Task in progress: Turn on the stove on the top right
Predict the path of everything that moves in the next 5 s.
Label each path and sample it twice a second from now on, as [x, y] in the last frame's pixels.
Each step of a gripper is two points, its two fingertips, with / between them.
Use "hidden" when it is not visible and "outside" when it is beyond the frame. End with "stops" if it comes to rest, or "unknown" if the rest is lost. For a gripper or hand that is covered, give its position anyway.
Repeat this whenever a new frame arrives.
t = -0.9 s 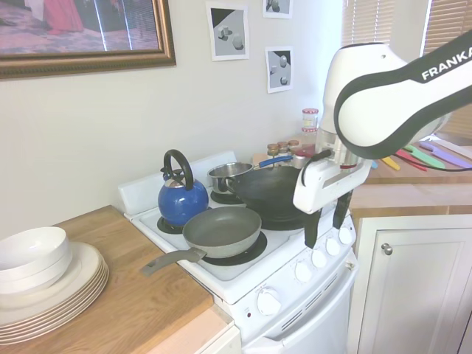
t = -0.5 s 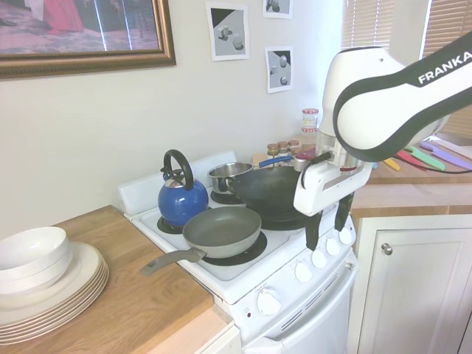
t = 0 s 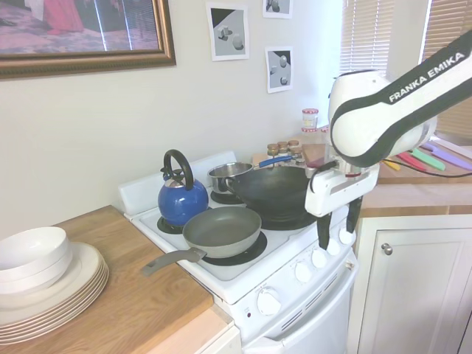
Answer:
gripper: [348, 231]/[326, 244] [348, 231]/[327, 243] [347, 231]/[329, 241] [345, 232]/[335, 238] [341, 235]/[340, 235] [347, 237]/[347, 237] [348, 240]/[348, 240] [348, 243]/[348, 243] [343, 242]/[343, 242] [340, 241]/[340, 241] [339, 240]/[339, 240]

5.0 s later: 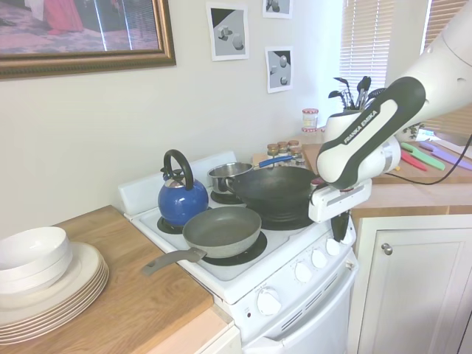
gripper: [338, 239]/[338, 239] [335, 239]/[335, 239] [333, 242]/[333, 242] [331, 245]/[331, 245] [332, 251]/[332, 251] [334, 255]/[334, 255] [334, 257]/[334, 257] [331, 256]/[331, 256] [332, 258]/[332, 258] [333, 255]/[332, 256] [339, 253]/[325, 259]

